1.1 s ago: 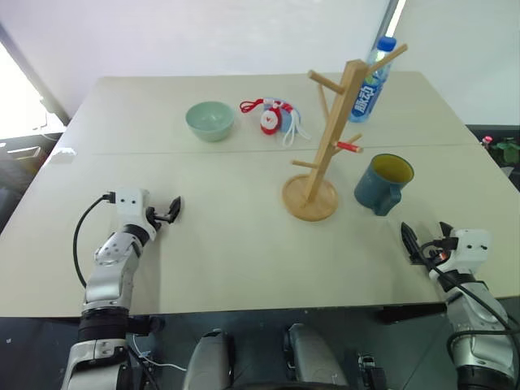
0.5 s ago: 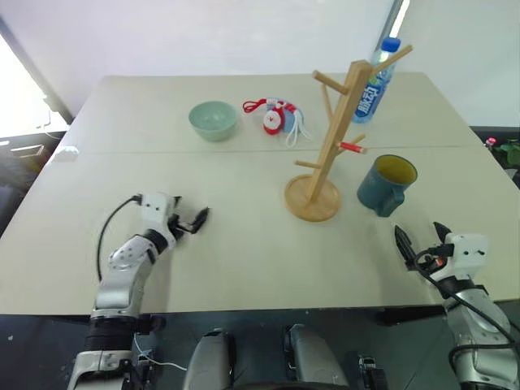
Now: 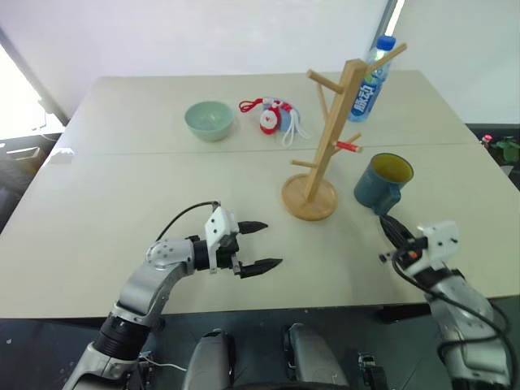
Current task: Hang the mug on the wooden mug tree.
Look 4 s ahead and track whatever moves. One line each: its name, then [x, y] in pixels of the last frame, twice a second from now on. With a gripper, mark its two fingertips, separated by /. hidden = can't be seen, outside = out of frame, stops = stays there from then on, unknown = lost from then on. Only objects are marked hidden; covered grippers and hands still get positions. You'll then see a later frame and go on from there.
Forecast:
blue mug with yellow interior: [384, 184] [388, 183] [393, 184] [393, 188] [391, 194] [390, 200] [363, 198] [343, 183] [333, 174]
left gripper: [283, 260]/[268, 226] [294, 259]/[279, 223] [296, 255]/[281, 218] [297, 252]/[282, 216] [297, 251]/[281, 215] [297, 249]/[281, 213] [287, 234]/[271, 200] [276, 218]/[260, 184] [273, 208]/[258, 172]
right gripper: [379, 216]/[384, 214] [382, 204]/[387, 202] [393, 212]/[412, 210] [397, 214]/[421, 212] [403, 209]/[419, 207] [408, 205]/[417, 202] [387, 184]/[393, 178] [367, 160]/[373, 154] [354, 152]/[360, 146]

